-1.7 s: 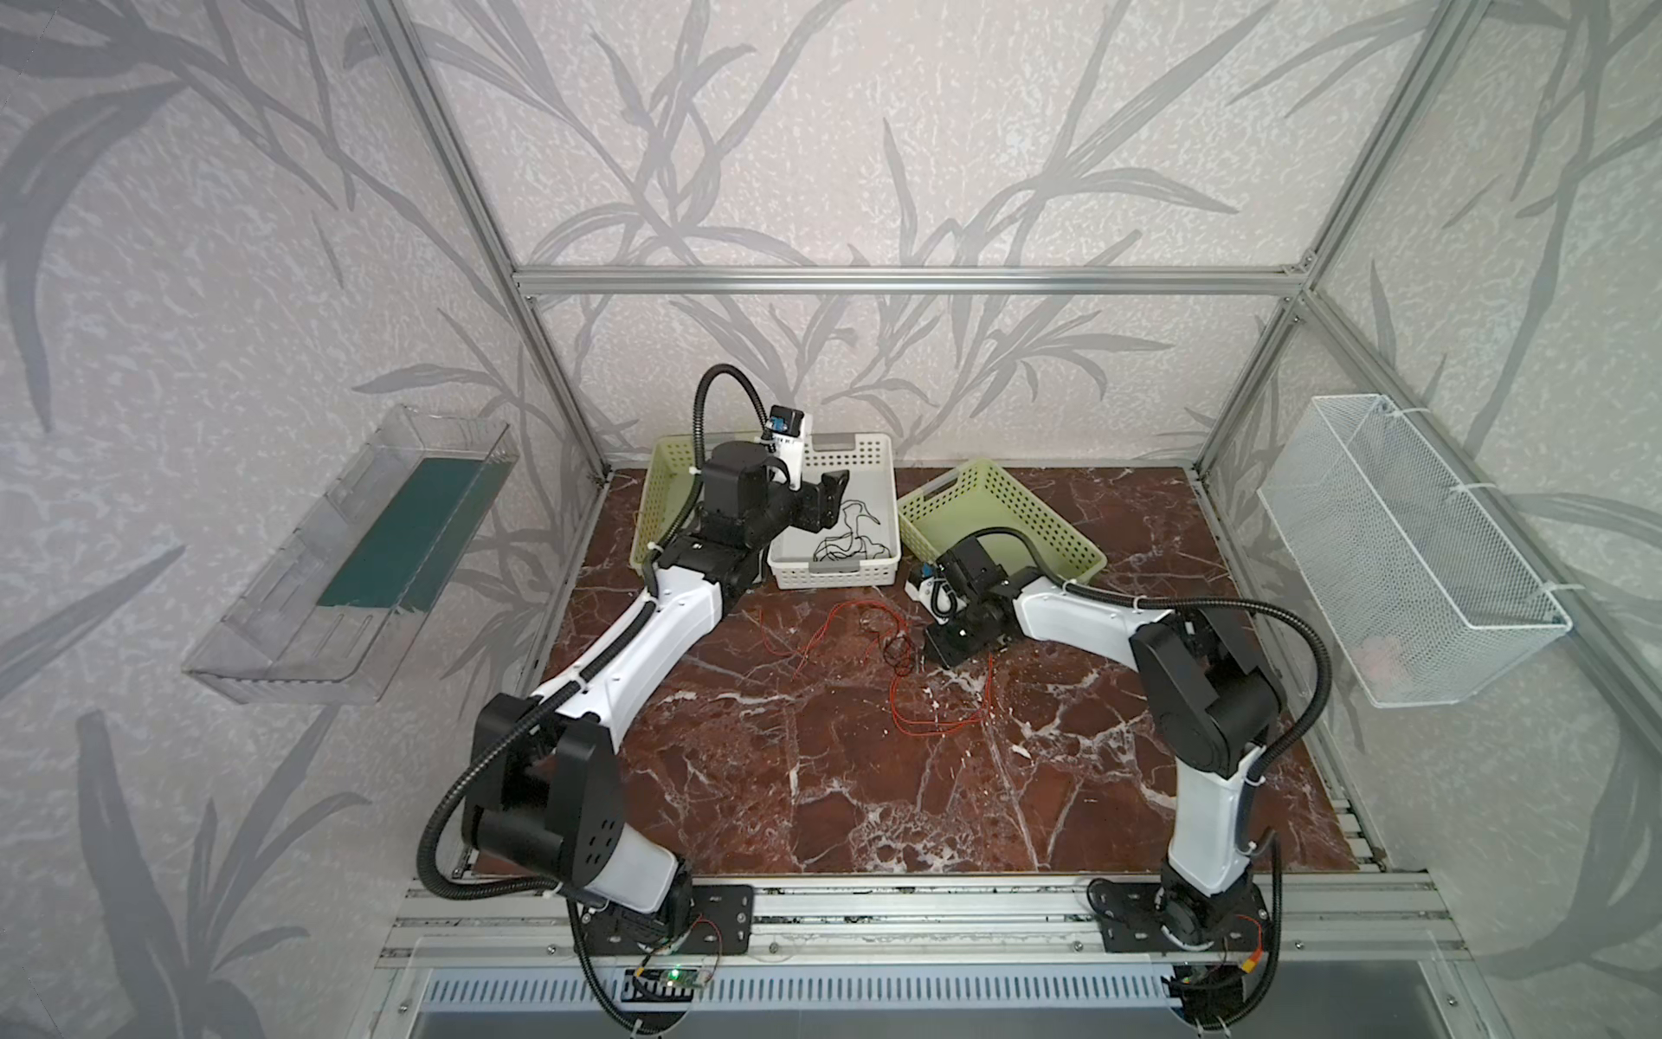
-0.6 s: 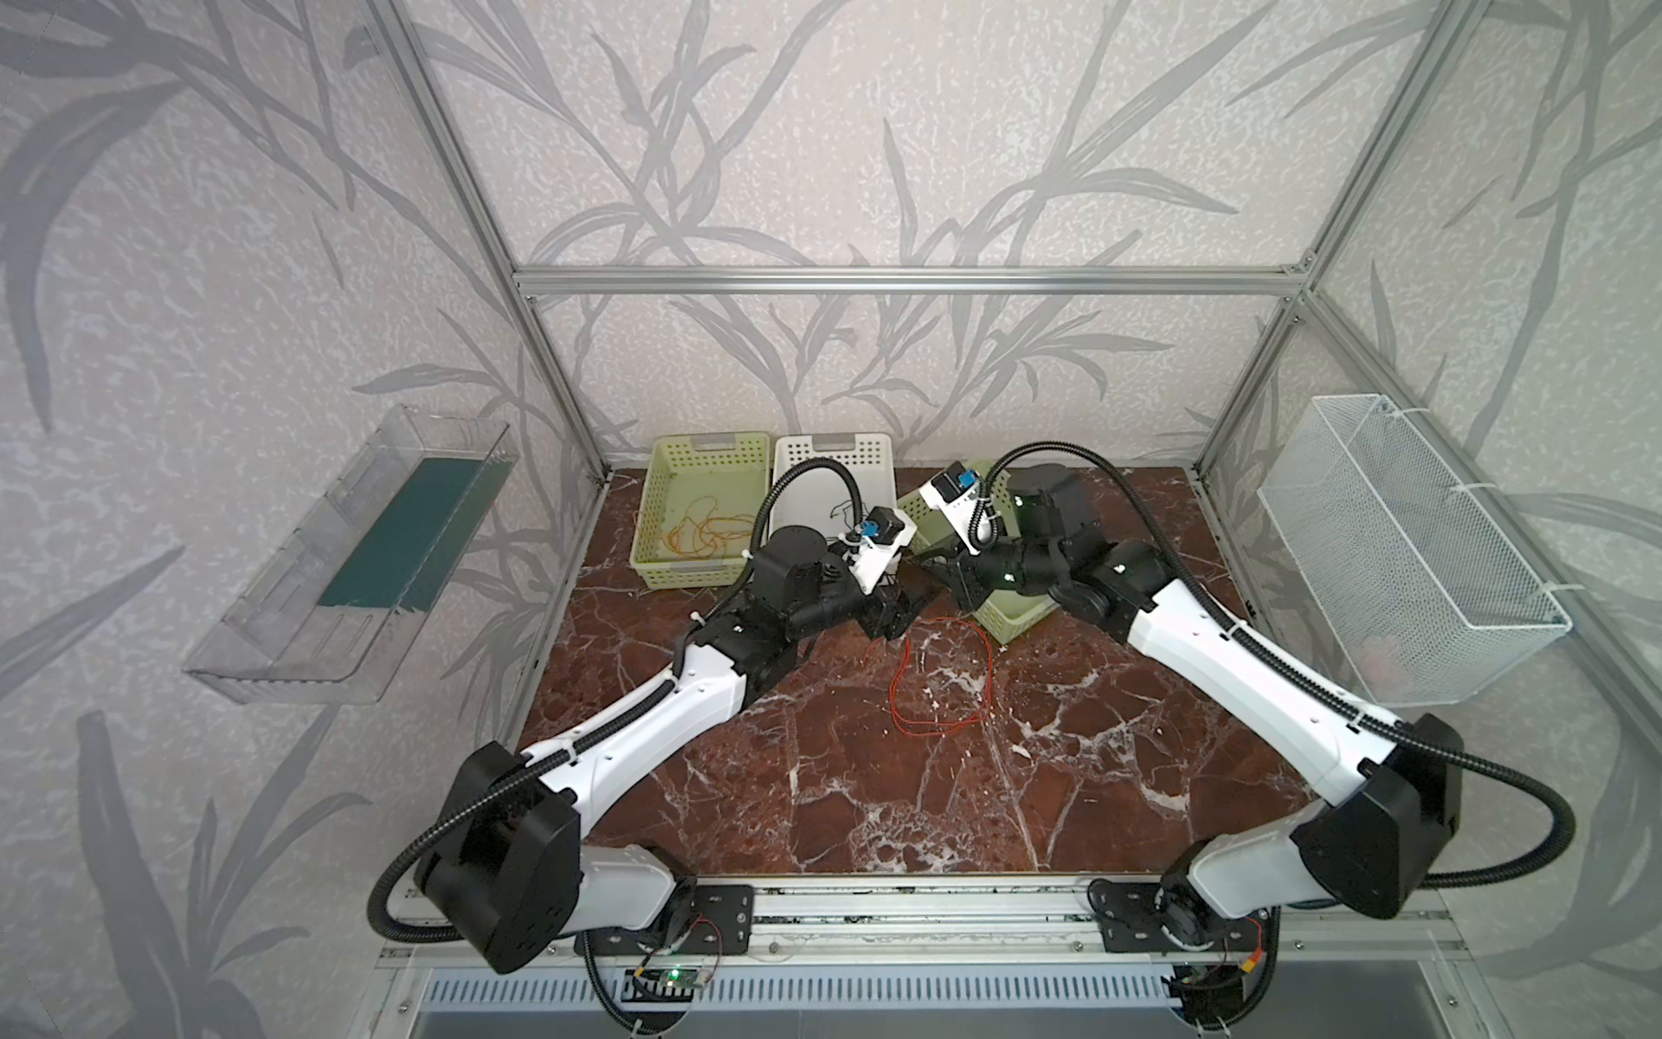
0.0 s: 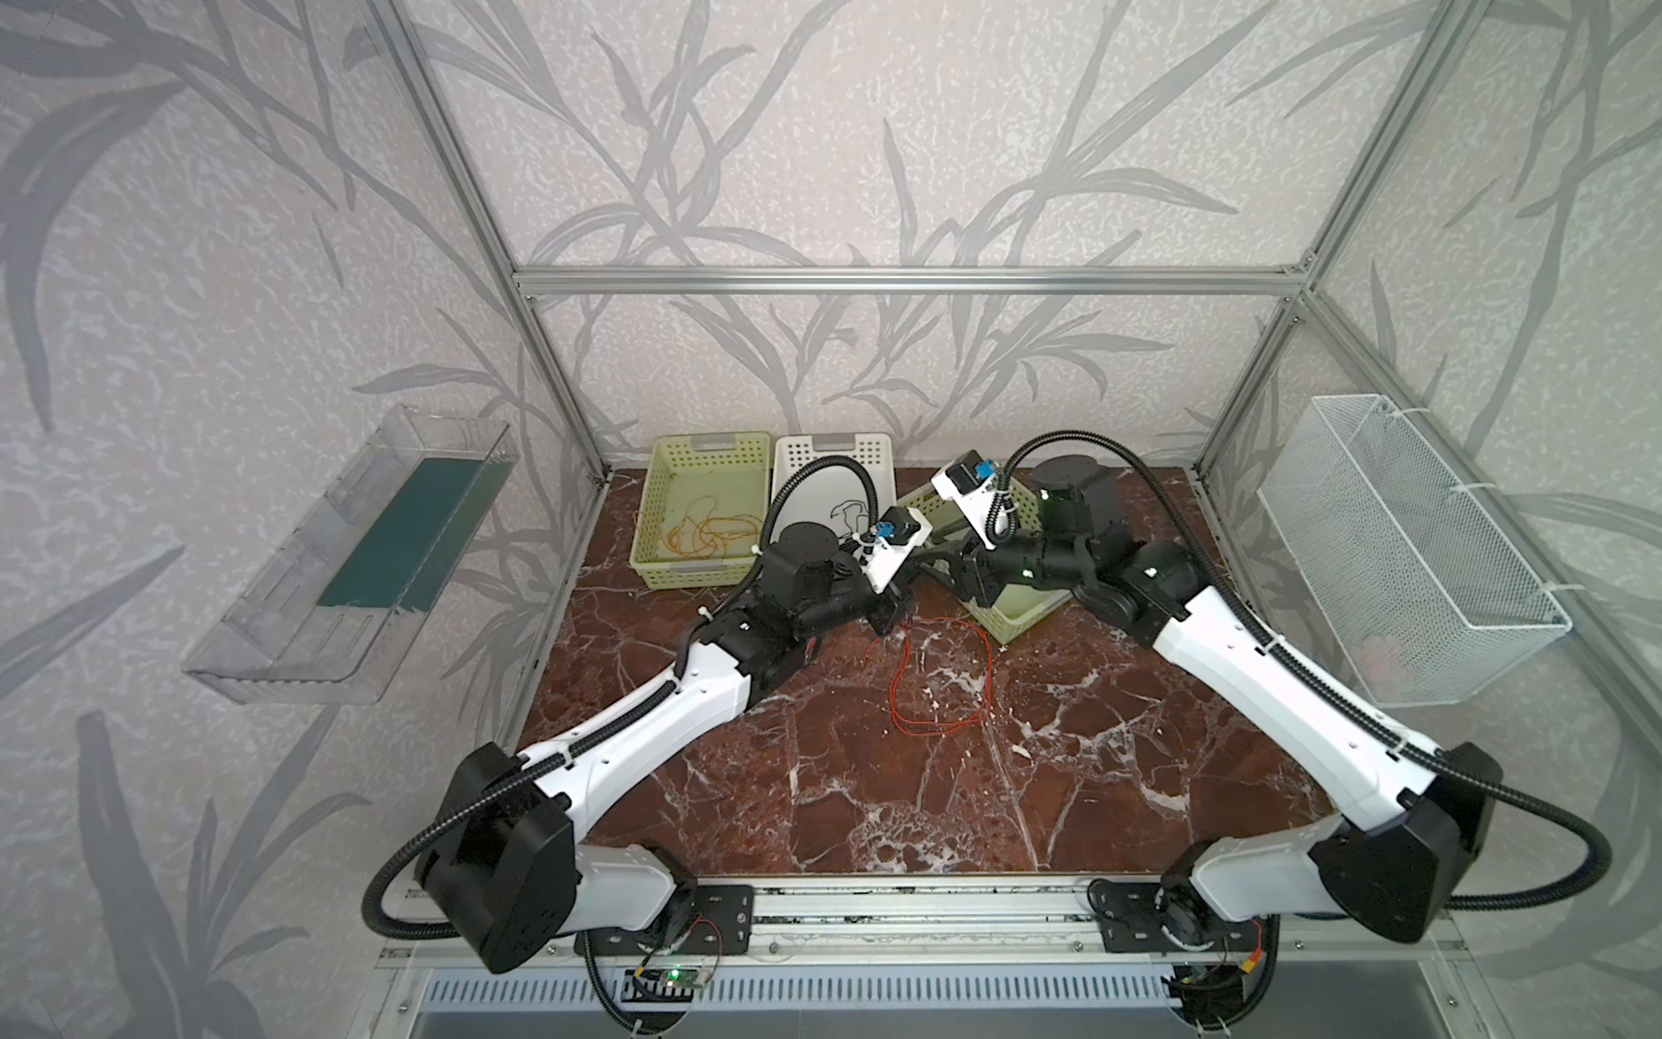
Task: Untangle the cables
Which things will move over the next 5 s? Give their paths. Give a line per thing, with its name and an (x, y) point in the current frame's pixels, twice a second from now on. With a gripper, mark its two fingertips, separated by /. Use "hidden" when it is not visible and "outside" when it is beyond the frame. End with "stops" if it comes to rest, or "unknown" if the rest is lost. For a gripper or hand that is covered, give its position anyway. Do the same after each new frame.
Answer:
black cable: (935, 603) (933, 597) (931, 580) (928, 556) (918, 528) (898, 526) (894, 526) (893, 526) (900, 529) (905, 536) (922, 528)
robot's left gripper: (931, 562)/(932, 563) (944, 524)/(945, 525) (966, 520)/(967, 521) (963, 457)/(964, 458) (954, 409)/(955, 410) (956, 415)/(957, 416) (957, 413)/(958, 414) (959, 408)/(960, 409) (967, 412)/(969, 413) (977, 410)/(978, 411) (986, 420)/(987, 421)
robot's right gripper: (914, 558)/(932, 538) (937, 611)/(961, 577) (909, 585)/(917, 572) (923, 587)/(925, 585) (937, 612)/(951, 601) (951, 610)/(976, 578) (969, 594)/(992, 570) (937, 598)/(961, 553) (926, 606)/(947, 565) (930, 656)/(952, 616) (900, 588)/(919, 549)

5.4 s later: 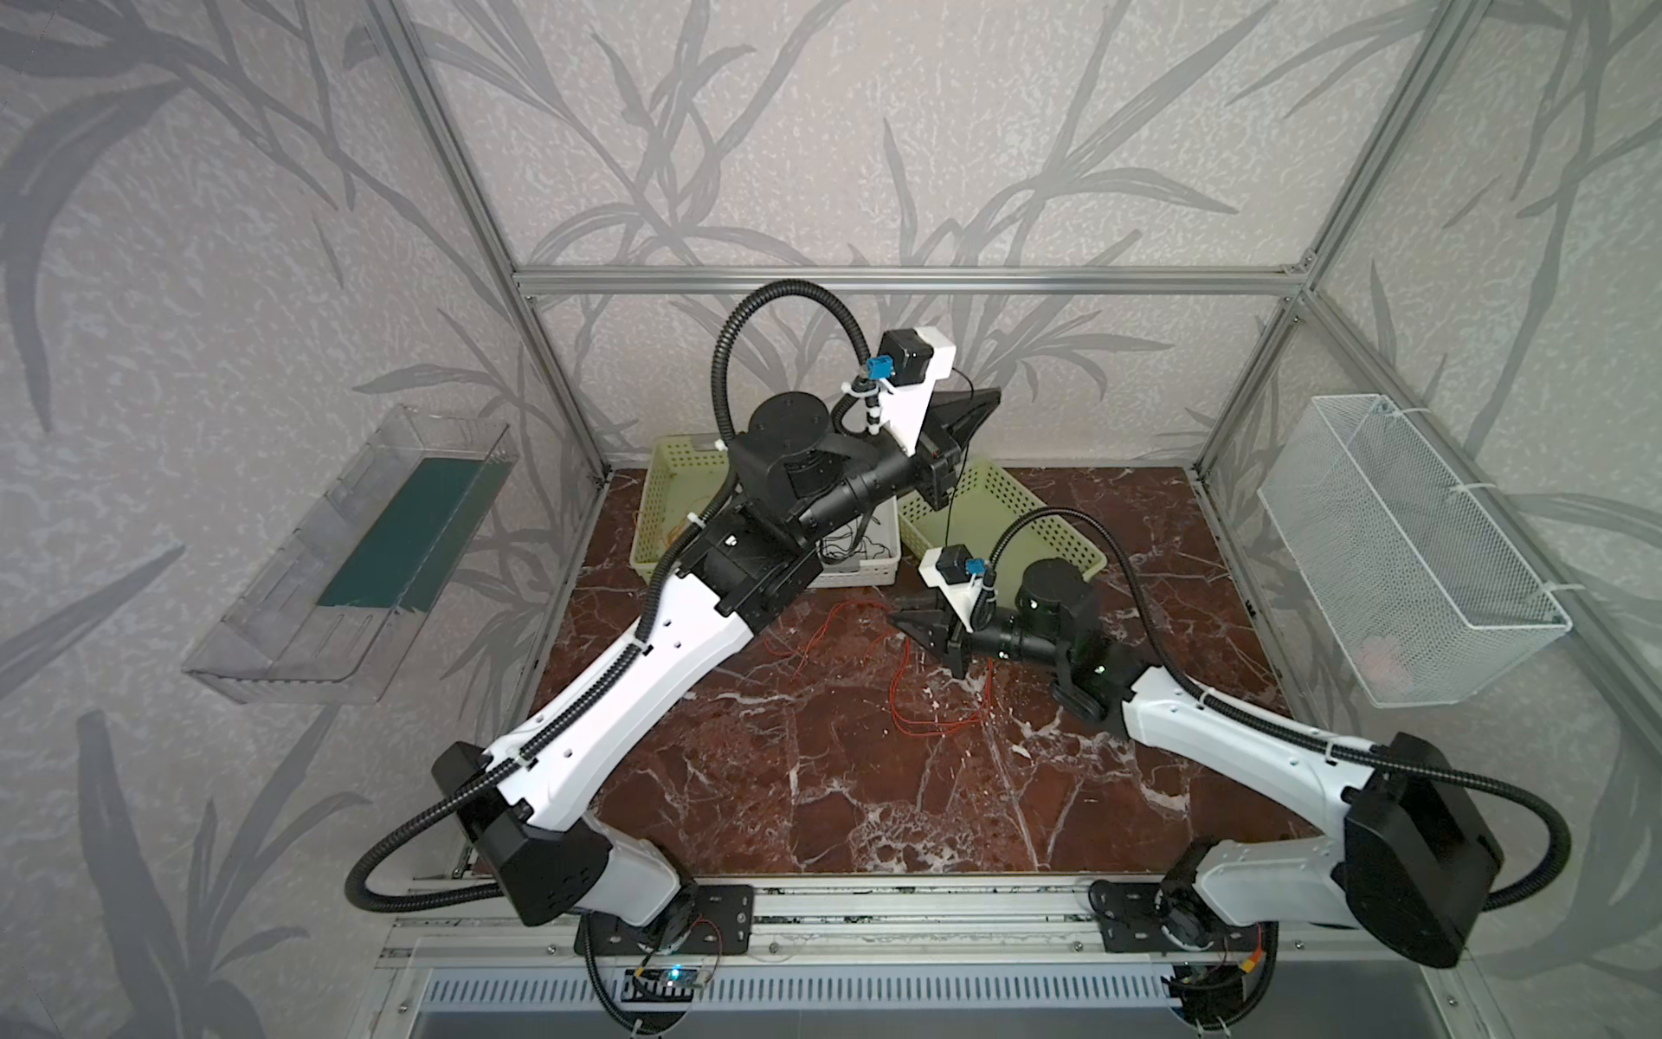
black cable: (945, 509) (919, 490) (872, 482) (827, 478) (801, 495) (819, 520) (840, 529) stops
robot's left gripper: (998, 396)/(999, 397) (964, 321)/(966, 322) (923, 296)/(925, 297) (838, 330)/(840, 331) (805, 362)/(807, 362) (833, 418)/(834, 418) (818, 427)/(872, 433) (785, 409)/(847, 418) (803, 437)/(850, 439) (715, 469)/(774, 467) (668, 475)/(734, 469)
robot's right gripper: (888, 616)/(893, 604) (912, 634)/(916, 627) (919, 630)/(923, 625) (880, 555)/(882, 553) (814, 510)/(828, 500) (865, 525)/(902, 509) (900, 574)/(929, 547) (846, 654)/(850, 612) (827, 658)/(823, 615) (815, 628)/(811, 607) (823, 602)/(823, 600)

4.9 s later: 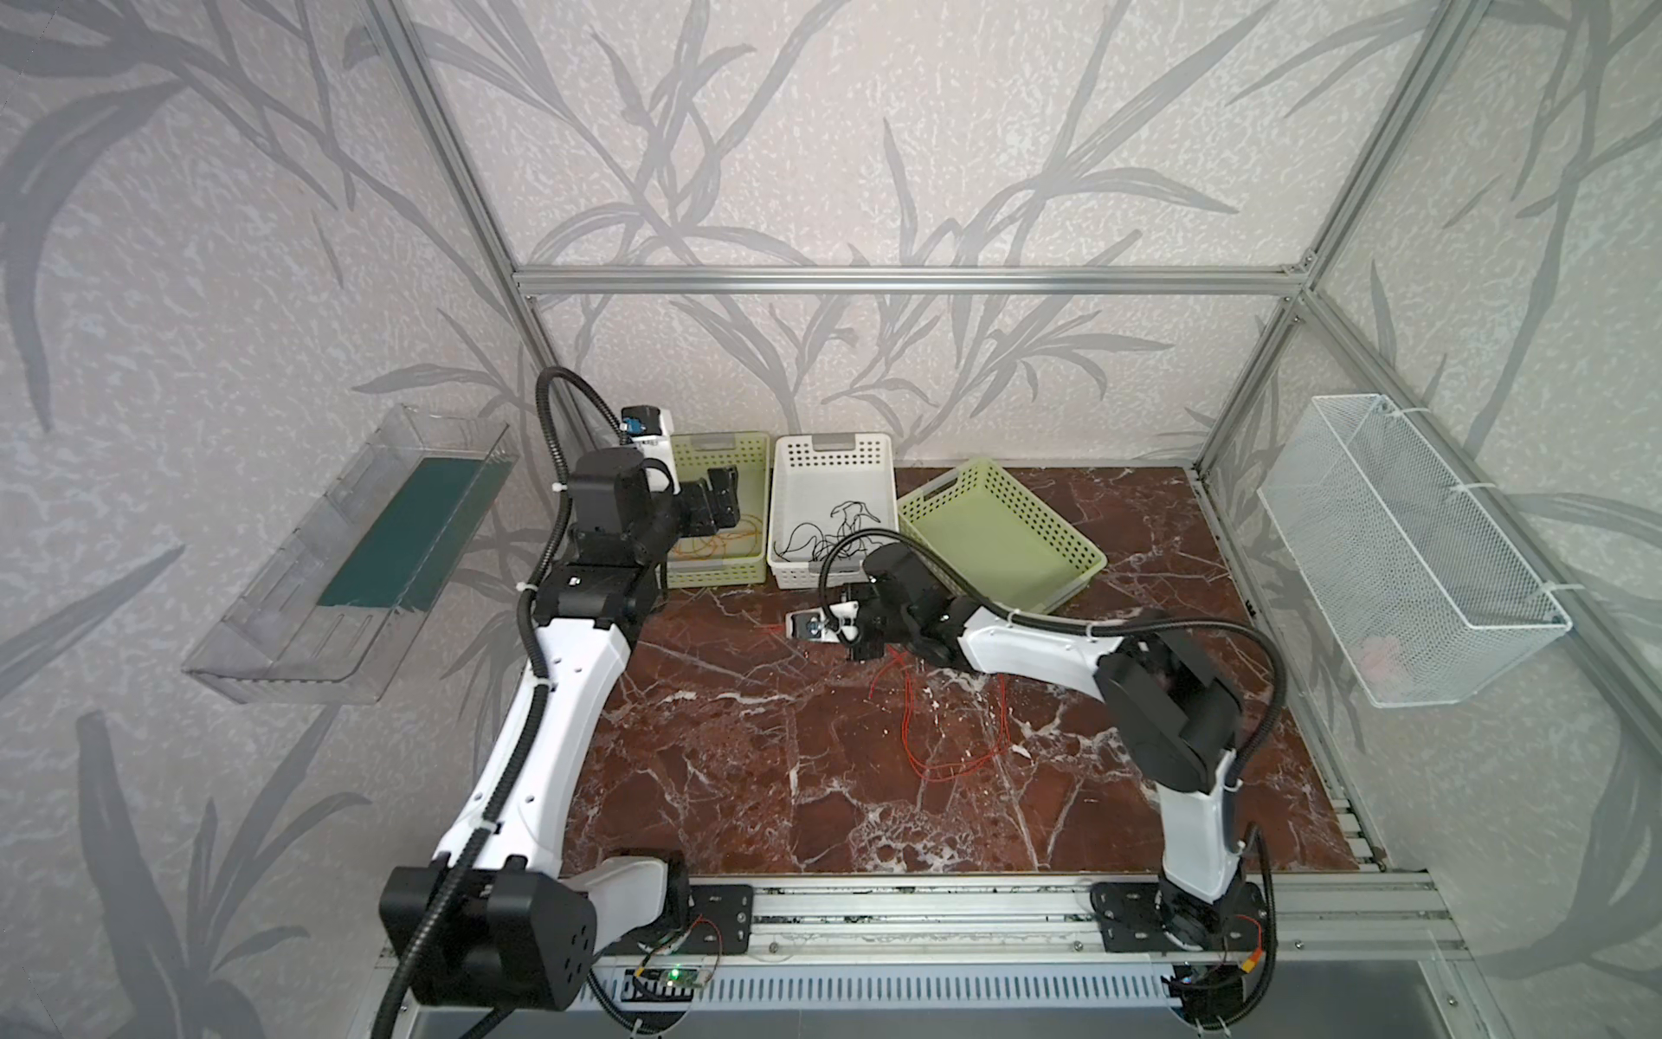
red cable: (925, 696) (917, 665) stops
robot's left gripper: (671, 476)/(736, 471) (702, 476)/(758, 468) (770, 510)/(804, 484) (806, 524)/(826, 484) (817, 529)/(832, 487) (833, 503)/(833, 502) (816, 527)/(837, 491) (848, 537)/(858, 492) (857, 507)/(857, 506) (865, 494)/(865, 493) (880, 500)/(880, 499)
robot's right gripper: (815, 620)/(815, 618) (874, 551)/(875, 549) (875, 536)/(876, 534) (882, 532)/(883, 530) (882, 531)/(883, 529) (879, 539)/(880, 536) (890, 529)/(892, 528) (891, 525)/(892, 523) (886, 536)/(888, 533) (880, 552)/(898, 525) (877, 542)/(892, 519)

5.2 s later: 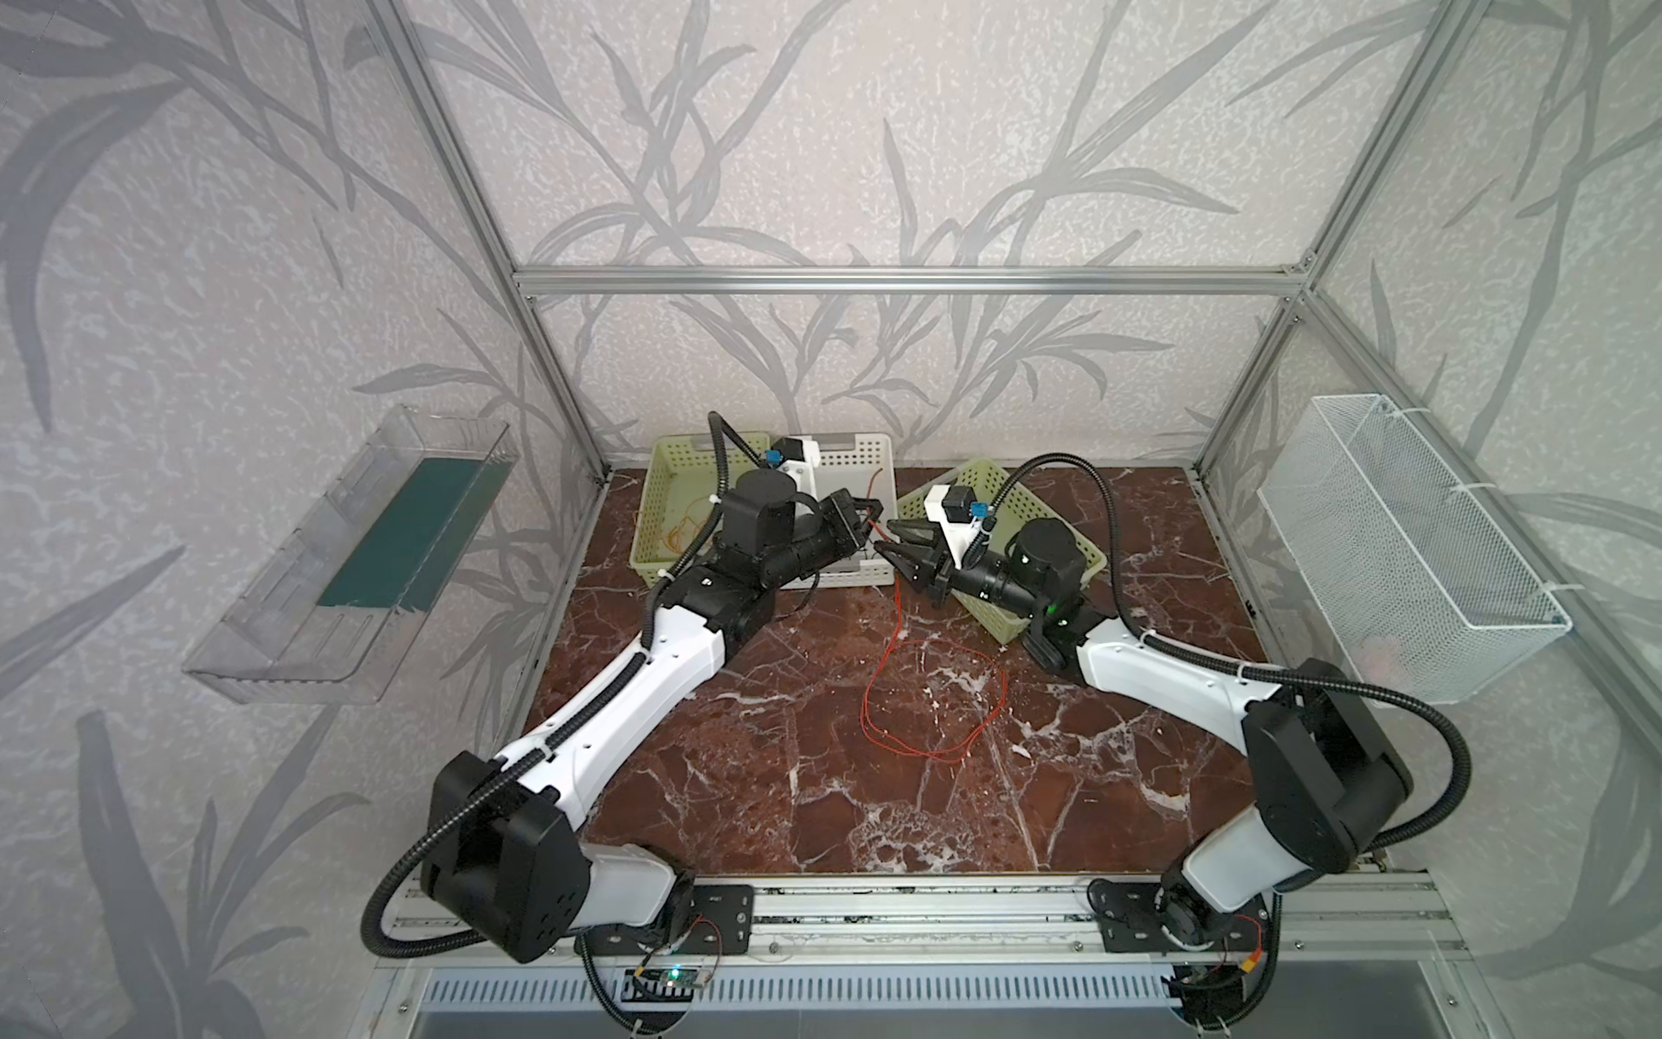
red cable: (917, 652) (916, 653) (902, 628) (875, 566) (876, 558) (858, 571) (848, 590) (870, 577) (854, 548) stops
robot's left gripper: (879, 506)/(880, 506) (875, 512)/(876, 512) (796, 458)/(798, 457) (656, 440)/(658, 439) (584, 440)/(585, 439) (544, 426)/(545, 425) (633, 443)/(634, 442) (728, 417)/(729, 416) (802, 376)/(804, 375) (809, 321)/(810, 321) (756, 380)/(757, 379)
robot's right gripper: (875, 544)/(887, 525) (878, 539)/(879, 538) (979, 511)/(980, 510) (1125, 558)/(1126, 558) (1196, 584)/(1198, 584) (1208, 610)/(1210, 610) (1131, 637)/(1167, 632) (1007, 626)/(1048, 585) (867, 597)/(895, 557) (856, 571)/(868, 559) (920, 489)/(921, 488)

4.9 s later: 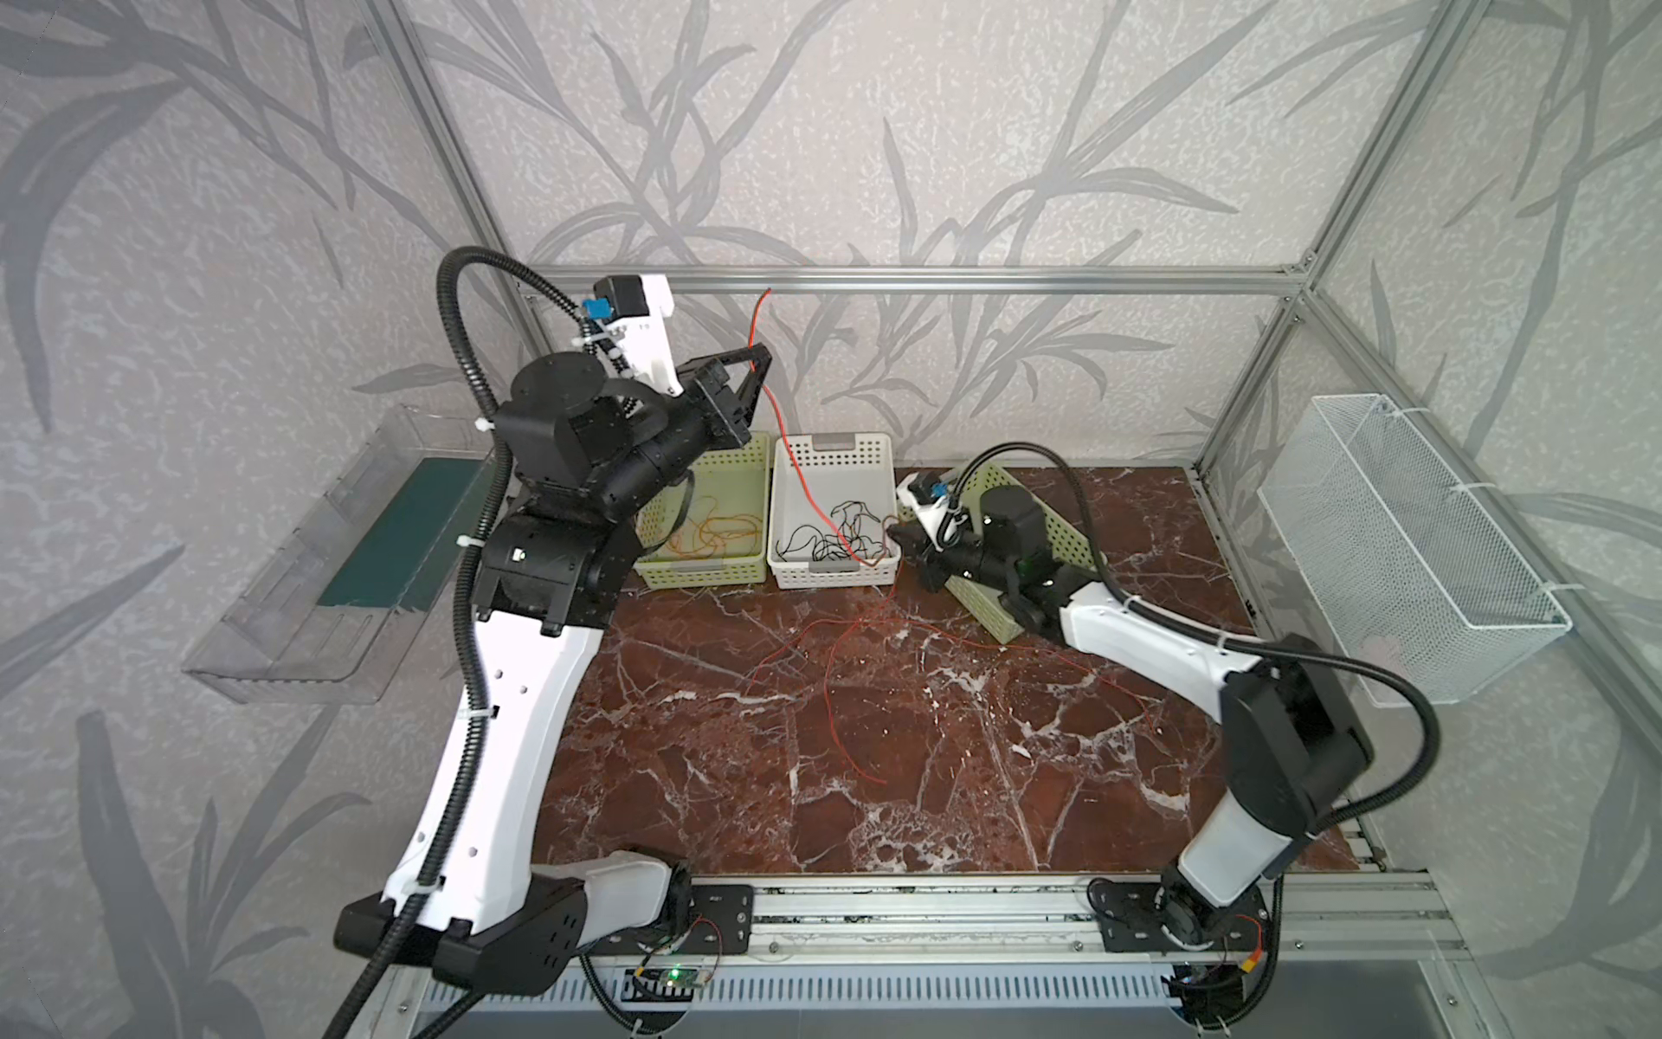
red cable: (834, 561) (914, 504) (942, 443) (957, 450) (984, 506) (979, 518) (974, 530) (974, 530) (975, 529) (982, 521) (984, 498)
robot's left gripper: (764, 353)/(765, 353) (814, 451)/(817, 449) (829, 475)/(851, 462) (811, 516)/(846, 506) (826, 522)/(862, 515) (857, 533)/(895, 534) (890, 540)/(929, 548) (853, 588)/(893, 605) (922, 541)/(954, 571) (950, 535)/(969, 551) (990, 477)/(991, 477)
robot's right gripper: (890, 531)/(891, 529) (998, 400)/(1000, 399) (993, 311)/(994, 310) (1053, 370)/(1055, 369) (1064, 405)/(1066, 405) (1045, 476)/(1047, 476) (1018, 541)/(1043, 534) (1022, 542)/(1065, 530) (1010, 558)/(1052, 537) (1032, 564)/(1076, 549) (1038, 585)/(1080, 575)

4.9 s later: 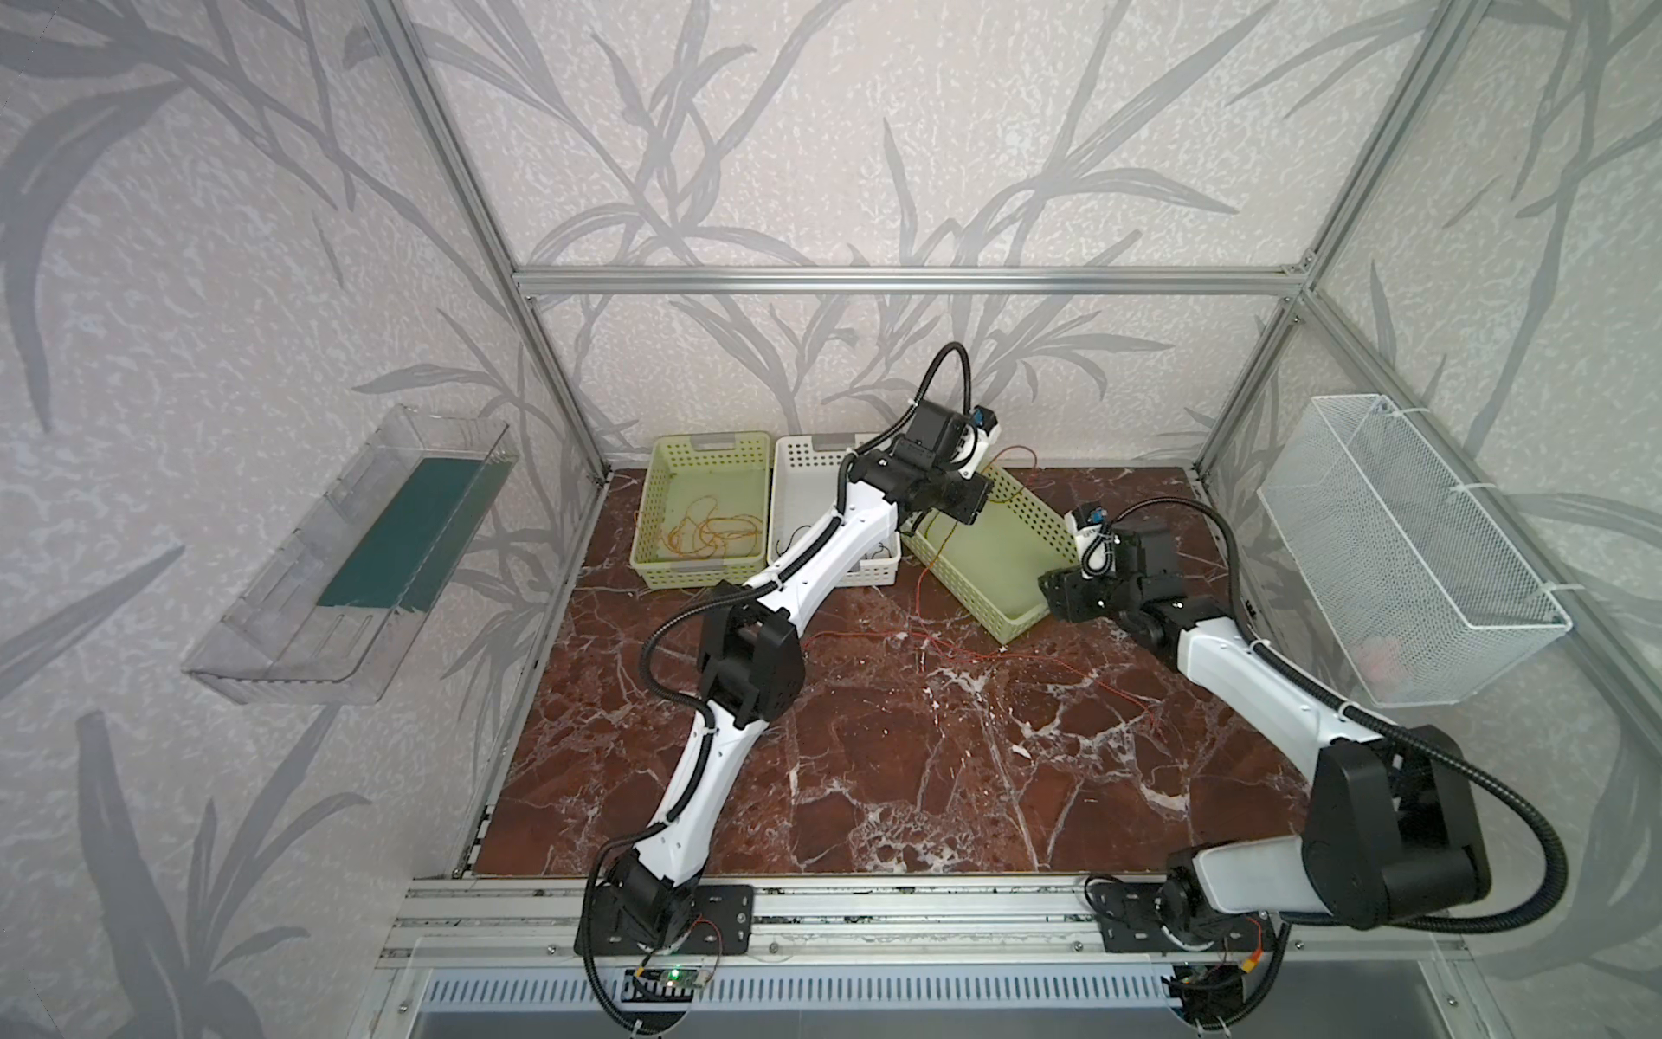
red cable: (982, 504) (995, 475) (989, 460) (995, 447) (992, 501) (987, 532) stops
robot's left gripper: (984, 493)/(985, 494) (1008, 423)/(1009, 423) (1014, 382)/(1015, 382) (1020, 342)/(1021, 341) (1015, 420)/(1016, 420) (994, 507)/(1006, 510) (944, 511)/(997, 537) (838, 505)/(899, 529) (790, 504)/(855, 528) (770, 527)/(837, 555) (844, 526)/(896, 568)
robot's right gripper: (1039, 582)/(1082, 572) (1003, 593)/(1038, 577) (986, 591)/(1017, 577) (987, 594)/(1015, 585) (1019, 576)/(1055, 570) (1038, 597)/(1077, 589) (1015, 634)/(1039, 610) (940, 655)/(954, 623) (935, 658)/(941, 641) (938, 633)/(939, 632) (920, 563)/(920, 561)

